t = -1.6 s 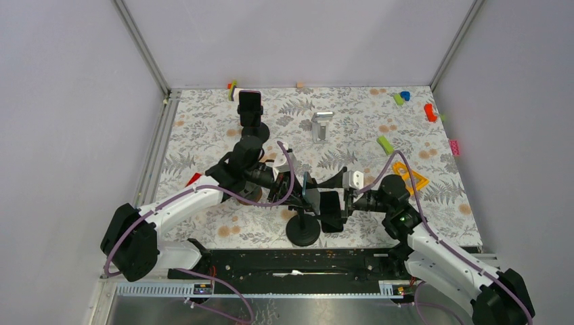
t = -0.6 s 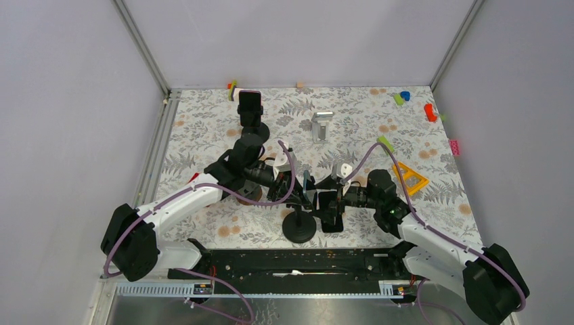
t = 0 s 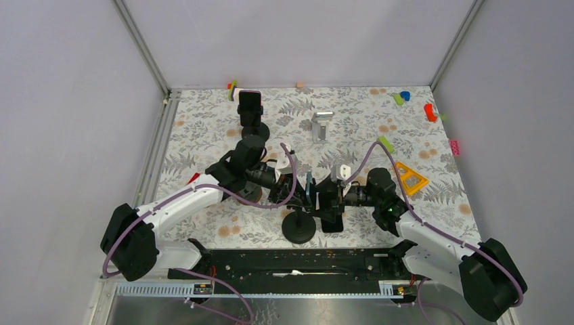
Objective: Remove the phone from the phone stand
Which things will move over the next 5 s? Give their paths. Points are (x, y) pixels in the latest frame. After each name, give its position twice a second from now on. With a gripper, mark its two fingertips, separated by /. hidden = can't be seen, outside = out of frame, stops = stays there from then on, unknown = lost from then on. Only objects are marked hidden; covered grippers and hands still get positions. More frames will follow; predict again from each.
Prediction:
blue-edged phone: (309, 190) (311, 191) (313, 192) (317, 195) (320, 197) (321, 196) (322, 195) (321, 195) (320, 195) (319, 196) (317, 199)
black round-base phone stand: (300, 215) (303, 217) (306, 218) (307, 220) (308, 221) (309, 221) (310, 221) (314, 221) (320, 222) stops
robot's left gripper: (307, 198)/(305, 204) (310, 201)/(308, 207) (311, 202)/(310, 209) (315, 205)/(313, 211) (317, 206)/(315, 213) (317, 206)/(315, 213) (318, 206)/(316, 213) (318, 206)/(316, 213) (318, 207)/(317, 213) (318, 205)/(316, 212) (320, 208)/(319, 216)
robot's right gripper: (307, 213)/(309, 191) (310, 215)/(312, 193) (311, 216)/(313, 194) (313, 218)/(314, 196) (314, 220)/(316, 198) (314, 220)/(316, 198) (314, 219)/(315, 197) (314, 218)/(315, 196) (313, 215)/(315, 192) (314, 214)/(315, 190) (321, 222)/(325, 192)

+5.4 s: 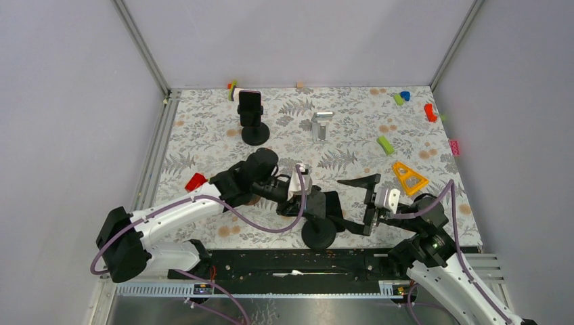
blue-edged phone: (317, 201) (313, 201) (310, 200) (310, 199) (310, 198) (312, 192) (315, 184) (318, 180) stops
black round-base phone stand: (317, 224) (309, 223) (301, 222) (301, 221) (301, 220) (301, 218) (300, 214) stops
robot's left gripper: (313, 207)/(312, 214) (304, 207)/(302, 215) (305, 205)/(304, 212) (305, 205)/(304, 212) (306, 204)/(305, 211) (305, 197)/(304, 223) (311, 188)/(316, 216) (314, 181)/(324, 207) (315, 180)/(324, 198) stops
robot's right gripper: (328, 214)/(336, 181) (317, 206)/(322, 173) (307, 209)/(310, 177) (301, 210)/(304, 180) (301, 209)/(303, 183) (302, 207)/(307, 182) (306, 196)/(316, 175) (307, 190)/(318, 172) stops

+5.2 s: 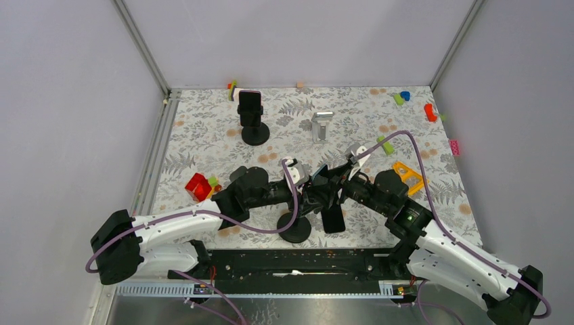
blue-edged phone: (320, 178) (321, 174) (322, 172) (325, 179) (327, 186) (328, 191) (327, 196) (325, 204) (323, 208) stops
black round-base phone stand: (300, 211) (299, 209) (299, 207) (299, 213) (299, 218) (299, 222) (299, 228) (299, 234) stops
robot's left gripper: (318, 183)/(325, 203) (319, 182)/(325, 202) (319, 183)/(323, 199) (318, 217)/(318, 219) (308, 202)/(311, 231) (291, 187)/(305, 211) (295, 186)/(308, 211) (313, 194)/(316, 221) (316, 207)/(315, 228) stops
robot's right gripper: (308, 187)/(323, 172) (310, 177)/(327, 165) (312, 176)/(328, 163) (320, 183)/(335, 168) (318, 190)/(330, 173) (317, 200)/(326, 180) (317, 206)/(325, 185) (317, 219)/(320, 194) (316, 221)/(317, 195) stops

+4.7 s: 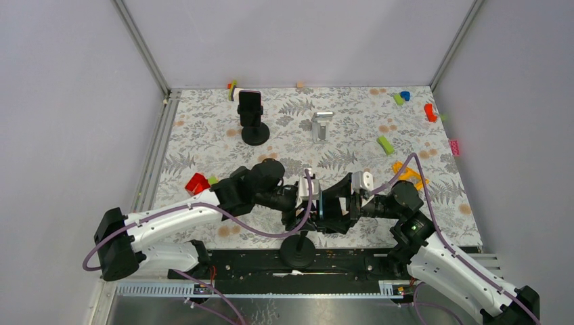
blue-edged phone: (321, 207) (321, 207) (321, 205) (315, 198) (312, 194) (313, 194) (314, 195) (315, 195) (315, 193) stops
black round-base phone stand: (300, 238) (303, 238) (304, 235) (302, 222) (300, 215) stops
robot's left gripper: (317, 211)/(317, 228) (318, 218)/(318, 225) (317, 215)/(318, 223) (310, 201)/(310, 209) stops
robot's right gripper: (315, 221)/(315, 196) (315, 221)/(316, 196) (315, 220)/(317, 195) (308, 209)/(310, 184) (305, 207)/(306, 182) (306, 208)/(306, 184) (306, 214)/(305, 186) (306, 212)/(305, 188) (307, 208)/(305, 184) (307, 206)/(302, 183) (306, 207)/(298, 186)

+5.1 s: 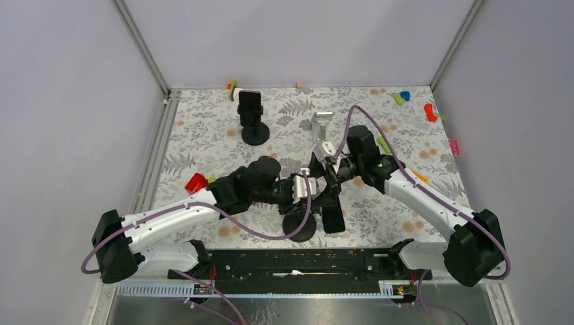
blue-edged phone: (317, 189) (320, 188) (323, 190) (330, 197) stops
black round-base phone stand: (302, 214) (304, 212) (306, 212) (310, 218) stops
robot's left gripper: (312, 201)/(312, 209) (313, 199)/(314, 207) (315, 201)/(315, 209) (322, 210)/(321, 219) stops
robot's right gripper: (306, 206)/(297, 186) (308, 202)/(299, 184) (311, 206)/(303, 186) (320, 216)/(312, 195) (320, 220)/(312, 199) (319, 223)/(313, 198) (315, 219)/(317, 191) (317, 217)/(322, 189) (317, 215)/(325, 188) (317, 213)/(324, 190) (315, 210)/(318, 187)

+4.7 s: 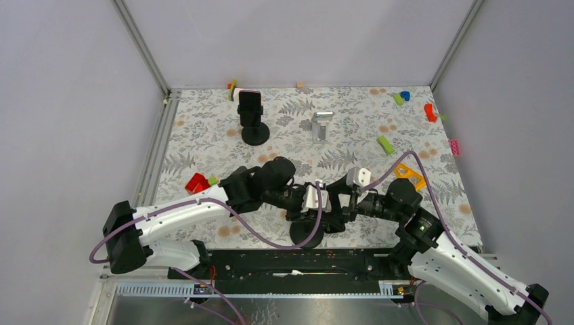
blue-edged phone: (329, 201) (328, 200) (328, 200) (330, 203) (332, 205) (336, 203) (343, 189) (353, 187) (359, 189) stops
black round-base phone stand: (310, 222) (310, 222) (310, 222) (312, 223) (313, 224) (308, 221) (289, 210) (283, 205) stops
robot's left gripper: (322, 213)/(320, 222) (322, 212)/(321, 220) (322, 212)/(321, 221) (324, 214)/(323, 222) (326, 211)/(325, 219) (323, 204)/(323, 212) (300, 192)/(302, 199) (288, 186)/(290, 193) stops
robot's right gripper: (314, 213)/(320, 189) (315, 210)/(317, 187) (317, 212)/(315, 188) (320, 215)/(318, 191) (323, 216)/(322, 193) (327, 219)/(324, 193) (327, 177)/(340, 162) (342, 175)/(362, 169) (344, 174)/(363, 169) (348, 176)/(369, 175) (349, 179)/(369, 179)

